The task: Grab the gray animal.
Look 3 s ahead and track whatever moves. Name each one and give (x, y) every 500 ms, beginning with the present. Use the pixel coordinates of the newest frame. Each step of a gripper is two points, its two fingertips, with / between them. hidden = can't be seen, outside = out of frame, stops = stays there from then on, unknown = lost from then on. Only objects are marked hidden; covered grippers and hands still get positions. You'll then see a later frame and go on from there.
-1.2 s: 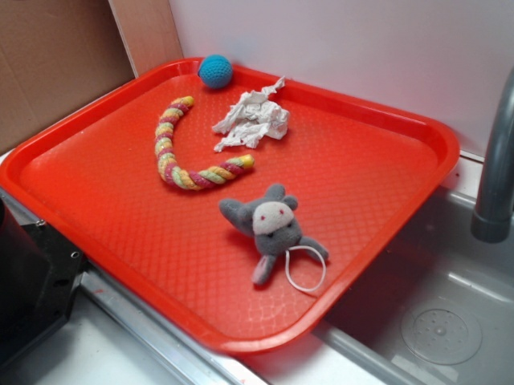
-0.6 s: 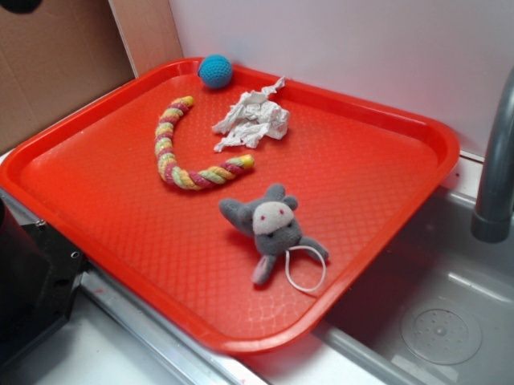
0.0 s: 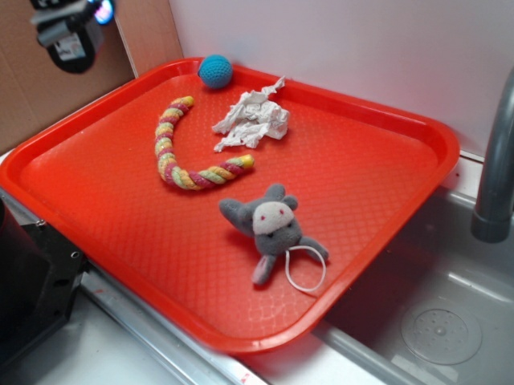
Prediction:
gray plush animal: (270, 229) (270, 229) (270, 229) (277, 227) (284, 223) (239, 125) (173, 33)
robot's right gripper: (110, 22)/(102, 55) (216, 80)/(179, 115) (275, 154)/(228, 194) (293, 214)/(244, 254) (299, 225)/(266, 256) (247, 142)/(232, 167) (170, 48)/(180, 65)

